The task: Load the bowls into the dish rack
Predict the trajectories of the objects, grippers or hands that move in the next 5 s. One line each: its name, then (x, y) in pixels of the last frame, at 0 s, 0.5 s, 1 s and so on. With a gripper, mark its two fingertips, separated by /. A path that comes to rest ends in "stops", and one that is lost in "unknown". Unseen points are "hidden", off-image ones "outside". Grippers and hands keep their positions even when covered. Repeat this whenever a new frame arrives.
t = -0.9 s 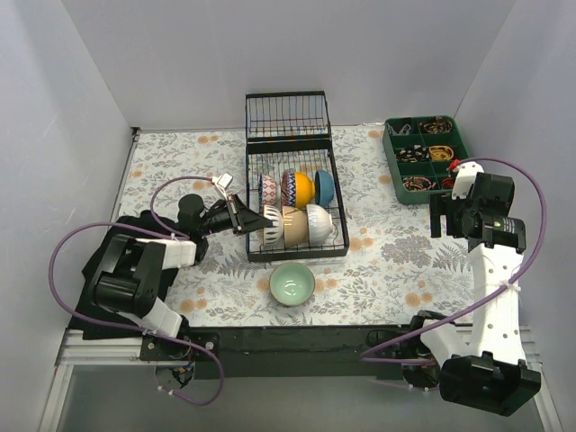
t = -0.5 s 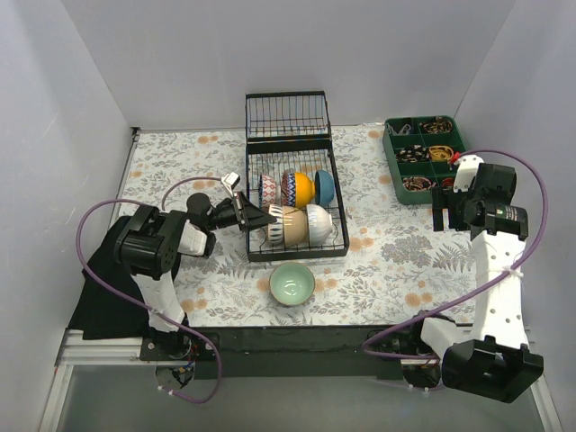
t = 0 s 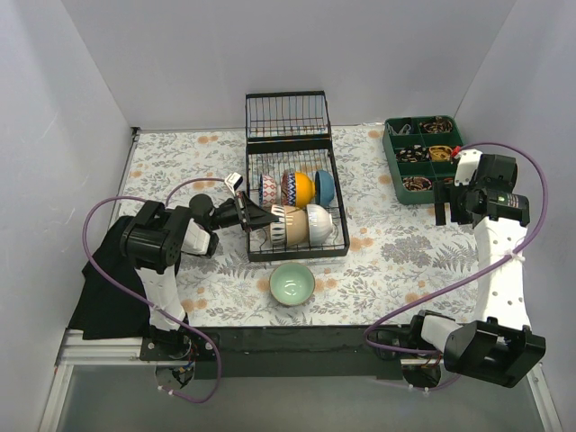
pale green bowl: (292, 283) (292, 283) (292, 283) (292, 283) (292, 283) (292, 283) hidden hidden hidden (280, 250) (255, 212)
robot's left gripper: (279, 218)/(279, 217) (279, 219)/(279, 218) (276, 220)/(277, 218) (268, 214)/(274, 210) (239, 205)/(254, 211) (281, 270)/(281, 292) (294, 293)/(293, 311) (299, 300)/(300, 313) (297, 298)/(297, 301) (280, 242)/(282, 245) (252, 195)/(254, 195)
robot's right gripper: (440, 217)/(473, 213) (439, 218)/(472, 214) (438, 217)/(470, 213) (432, 217)/(464, 214) (431, 220)/(464, 215) (428, 231)/(461, 223) (430, 235)/(464, 227) (431, 237)/(465, 230) stops

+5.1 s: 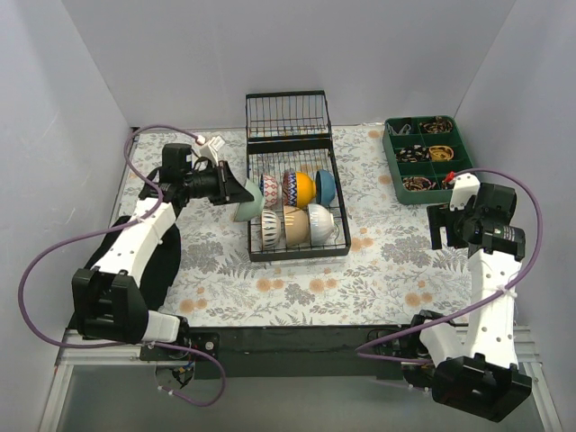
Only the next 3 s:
pale green bowl: (248, 202) (250, 214) (254, 222) (255, 226) (252, 234) (242, 237) (250, 235)
white bowl with dark stripes: (272, 228) (273, 228) (278, 229) (280, 229) (276, 230) (261, 236) (260, 236)
tan bowl: (296, 226) (296, 226) (302, 227) (303, 228) (301, 229) (285, 235) (284, 235)
plain white bowl: (321, 224) (321, 224) (326, 225) (328, 225) (325, 226) (311, 234) (310, 234)
blue bowl: (325, 187) (325, 187) (329, 188) (330, 188) (328, 189) (318, 196) (318, 196)
robot's left gripper: (252, 197)/(253, 196) (248, 206)/(249, 205) (249, 215)/(249, 213) (248, 220)/(248, 219) (243, 229)/(243, 227) (238, 229)/(238, 227) (232, 210)/(234, 202)

